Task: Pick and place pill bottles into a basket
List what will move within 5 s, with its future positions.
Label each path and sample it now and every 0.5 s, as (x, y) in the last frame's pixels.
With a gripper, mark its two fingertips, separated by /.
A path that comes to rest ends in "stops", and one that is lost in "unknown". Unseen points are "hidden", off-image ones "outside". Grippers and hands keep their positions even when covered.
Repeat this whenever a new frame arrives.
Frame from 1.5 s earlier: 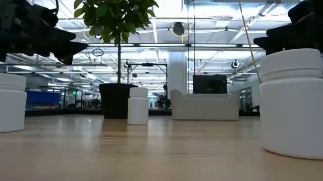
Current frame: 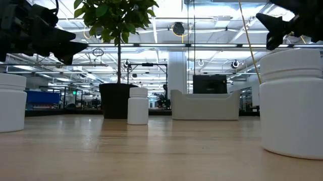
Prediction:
white pill bottle: hidden hidden hidden hidden hidden hidden hidden hidden hidden (265, 51) (202, 64)
robot's right gripper: (268, 2)/(257, 17) (258, 7)/(251, 22) outside outside outside outside outside outside outside (243, 17)/(238, 21) (204, 54)/(205, 56)

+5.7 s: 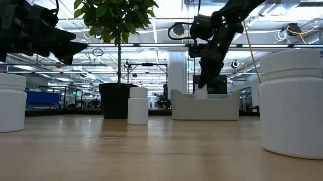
white pill bottle: (201, 96) (209, 105) stops
white pill bottle: (296, 104) (296, 104) (296, 104) (296, 104) (296, 104) (296, 104) (294, 104) (294, 104) (294, 104) (235, 52) (196, 53)
robot's right gripper: (202, 86)/(203, 87) (210, 98)/(211, 99) (210, 97)/(212, 97) (213, 55)/(210, 62) outside/(232, 6) (291, 32)/(233, 58) (311, 34)/(242, 62) (318, 66)/(246, 84) (305, 70)/(259, 82) (236, 24)/(221, 33) (185, 40)/(184, 43)

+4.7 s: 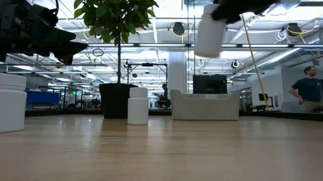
white pill bottle: (210, 31) (188, 65) (183, 92) hidden hidden (190, 106) stops
robot's right gripper: (209, 18)/(202, 24) (181, 55)/(183, 57) (181, 86)/(184, 86) (186, 97)/(189, 97) (187, 98)/(190, 99) (183, 91)/(187, 92) (173, 57)/(171, 62) (173, 38)/(168, 48) (152, 69)/(154, 75) (139, 89)/(142, 93) (140, 89)/(141, 94)

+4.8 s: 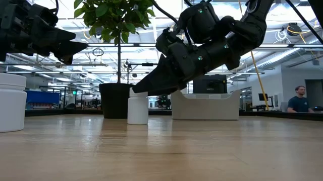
white pill bottle: (138, 106) (141, 104) (159, 78) (193, 73) (202, 89) (199, 101) hidden hidden hidden (189, 106) (189, 106)
robot's right gripper: (140, 90)/(142, 95) (141, 92)/(142, 95) (158, 63)/(159, 66) (197, 56)/(198, 59) (202, 76)/(205, 78) (195, 90)/(197, 92) (188, 95)/(190, 96) (186, 97)/(189, 97) (183, 84)/(186, 85) (171, 32)/(168, 40) (102, 44)/(108, 55)

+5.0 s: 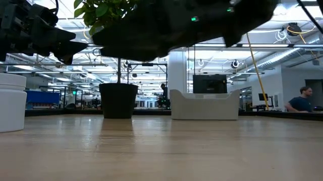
robot's left gripper: (87, 46)/(76, 37) (87, 46)/(76, 37) (87, 46)/(76, 37) (87, 46)/(76, 37) (87, 46)/(76, 37) (92, 46)/(87, 39) (90, 36)/(82, 25) (83, 31)/(72, 13) (59, 32)/(36, 13) (32, 58)/(5, 40) (44, 51)/(23, 33)
robot's right gripper: (102, 44)/(108, 55) (49, 56)/(64, 69) (73, 71)/(81, 79) (205, 22)/(204, 23) (265, 11)/(265, 11) (278, 16)/(278, 16) (279, 22)/(279, 23) stops

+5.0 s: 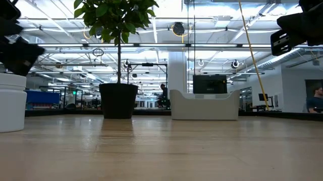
white pill bottle: (6, 103) (6, 103) (6, 103) (6, 103) (8, 102) (13, 101) (72, 71) (135, 49) (189, 51) (212, 69) (213, 80)
robot's left gripper: (44, 51)/(23, 33) (45, 53)/(10, 32) (36, 65)/outside (43, 86)/(5, 74) (31, 94)/outside (37, 91)/(21, 85) (81, 66)/(75, 58) (142, 35)/(143, 28) (193, 46)/(199, 40) (216, 62)/(224, 59) (213, 72)/(221, 70)

